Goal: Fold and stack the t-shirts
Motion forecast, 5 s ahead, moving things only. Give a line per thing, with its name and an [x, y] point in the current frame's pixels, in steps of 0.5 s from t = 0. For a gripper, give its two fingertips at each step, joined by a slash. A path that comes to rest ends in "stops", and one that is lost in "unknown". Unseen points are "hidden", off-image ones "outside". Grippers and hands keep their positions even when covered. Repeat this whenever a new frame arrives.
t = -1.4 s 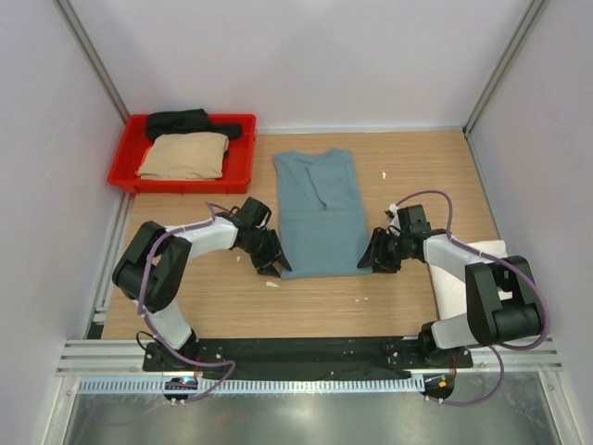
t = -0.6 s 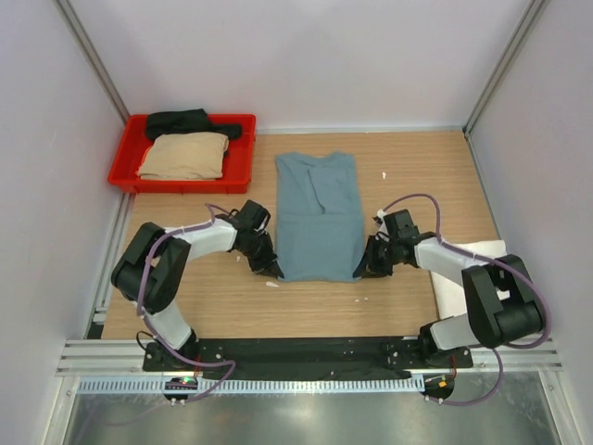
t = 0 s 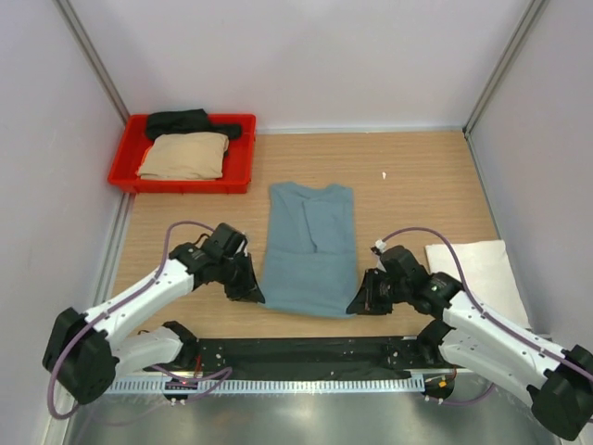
blue-grey t-shirt: [310, 250] [309, 247] [309, 244] [308, 240] [305, 232] [307, 231] [307, 241] [310, 264] [308, 273] [305, 266] [302, 243]
robot's left gripper: [263, 299]/[263, 299] [255, 294]/[255, 294] [262, 246]/[263, 246] [267, 222]/[267, 222] [264, 213]/[264, 213] [273, 211]/[273, 211] [267, 274]/[267, 274] [262, 313]/[262, 313] [255, 339]/[256, 339] [266, 305]/[266, 305] [266, 222]/[266, 222]
robot's right gripper: [349, 311]/[350, 311] [343, 304]/[344, 304] [344, 258]/[345, 258] [346, 224]/[347, 224] [337, 200]/[338, 201] [349, 223]/[350, 223] [366, 276]/[366, 276] [371, 315]/[371, 315] [361, 324]/[362, 325] [354, 300]/[355, 301] [339, 224]/[339, 225]

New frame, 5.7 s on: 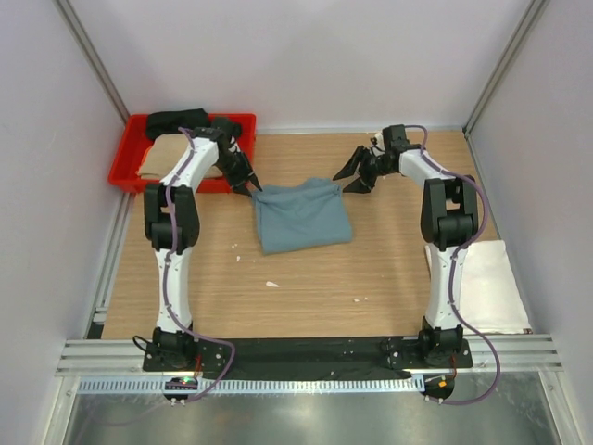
blue-grey t-shirt: [302, 217] [302, 217] [302, 217] [303, 218] [304, 220] [304, 220] [304, 220] [304, 226] [303, 247] [300, 265] [298, 264]
robot's left gripper: [253, 195]/[261, 189] [246, 217]/[259, 213] [255, 225]/[269, 221] [260, 238]/[274, 234] [262, 243]/[276, 238] [264, 245]/[277, 241] [262, 243]/[276, 241] [269, 248]/[274, 247] [263, 278]/[265, 277] [253, 232]/[263, 230] [257, 233]/[269, 231]
robot's right gripper: [335, 180]/[344, 191] [344, 199]/[366, 211] [334, 226]/[352, 232] [333, 227]/[349, 233] [333, 228]/[347, 234] [333, 229]/[346, 234] [333, 229]/[345, 235] [335, 233]/[344, 236] [339, 274]/[349, 279] [347, 241]/[361, 245] [343, 237]/[355, 240]

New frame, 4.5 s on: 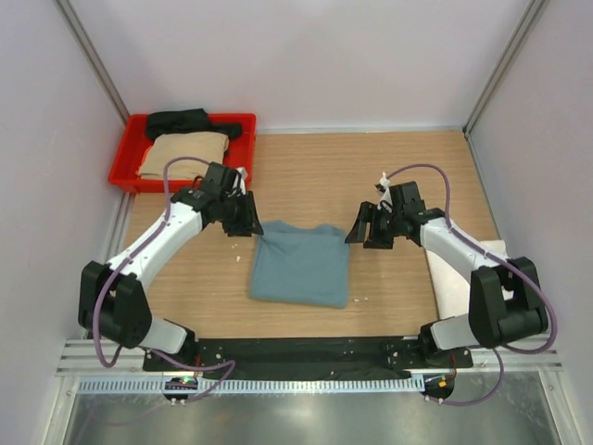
blue-grey t-shirt: [300, 265] [298, 264] [297, 264] [295, 261] [292, 254] [291, 249] [291, 249] [289, 249] [281, 237] [275, 229] [272, 228]
robot's left gripper: [253, 234]/[262, 232] [257, 233]/[268, 232] [263, 233]/[263, 233] [244, 229]/[244, 229] [227, 222]/[243, 218] [231, 227]/[249, 223] [238, 228]/[249, 225] [245, 226]/[245, 226] [233, 211]/[233, 211] [211, 216]/[222, 213] [204, 225]/[219, 217]
robot's right gripper: [347, 241]/[363, 245] [343, 237]/[355, 240] [344, 238]/[344, 238] [334, 217]/[334, 217] [331, 201]/[342, 204] [317, 214]/[339, 218] [317, 209]/[332, 212] [317, 211]/[321, 212] [309, 187]/[309, 187] [305, 182]/[327, 185] [303, 185]/[319, 187]

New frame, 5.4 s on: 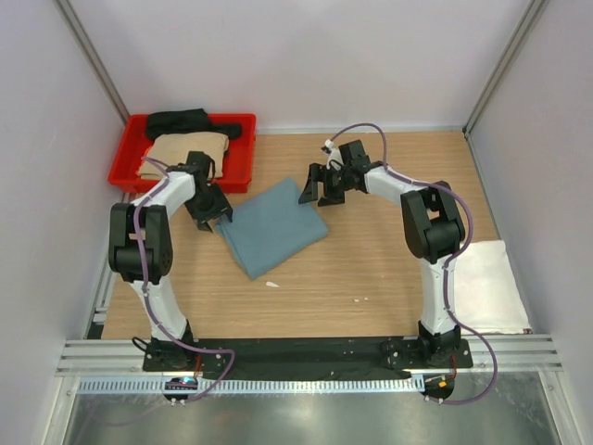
blue-grey t-shirt: [271, 228] [276, 232] [298, 243] [314, 245] [315, 246] [316, 247] [315, 248] [316, 246] [326, 237] [343, 230] [394, 228]
robot's left gripper: [213, 230]/[230, 220] [226, 232]/[227, 232] [268, 227]/[268, 227] [274, 226]/[275, 226] [276, 227]/[277, 227] [276, 228]/[276, 228] [276, 227]/[276, 227] [266, 226]/[277, 220] [244, 222]/[259, 216] [243, 233]/[260, 227] [248, 241]/[264, 235]
robot's right gripper: [299, 203]/[317, 205] [303, 224]/[318, 226] [317, 260]/[338, 266] [350, 239]/[373, 248] [340, 210]/[356, 215] [333, 213]/[344, 217] [334, 220]/[335, 221] [336, 217]/[338, 217] [359, 217]/[361, 218] [381, 217]/[383, 218] [439, 211]/[441, 213]

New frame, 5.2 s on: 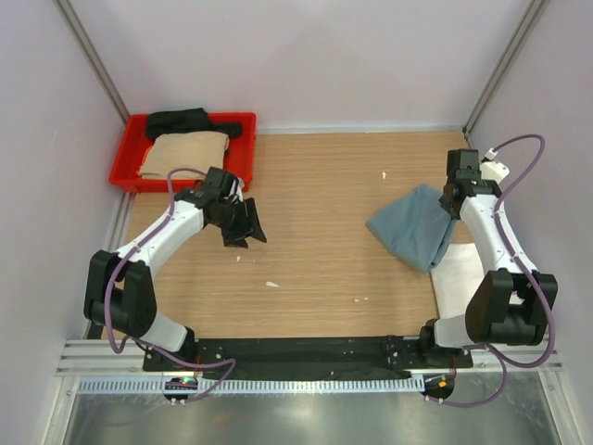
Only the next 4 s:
blue-grey t-shirt: [415, 227] [435, 233] [455, 241] [466, 250] [471, 263] [475, 275] stops
robot's left gripper: [249, 245]/[265, 239] [255, 242]/[270, 236] [258, 242]/[273, 236] [261, 242]/[275, 236] [262, 244]/[276, 238] [263, 246]/[277, 240] [263, 247]/[277, 241] [259, 250]/[274, 244] [259, 288]/[268, 279]
robot's right gripper: [455, 211]/[457, 212] [490, 212]/[492, 214] [504, 218]/[506, 220] [514, 240]/[515, 242] [514, 260]/[516, 262] [519, 272]/[527, 284] [511, 243]/[532, 275] [370, 215]/[400, 231] [345, 264]/[365, 279]

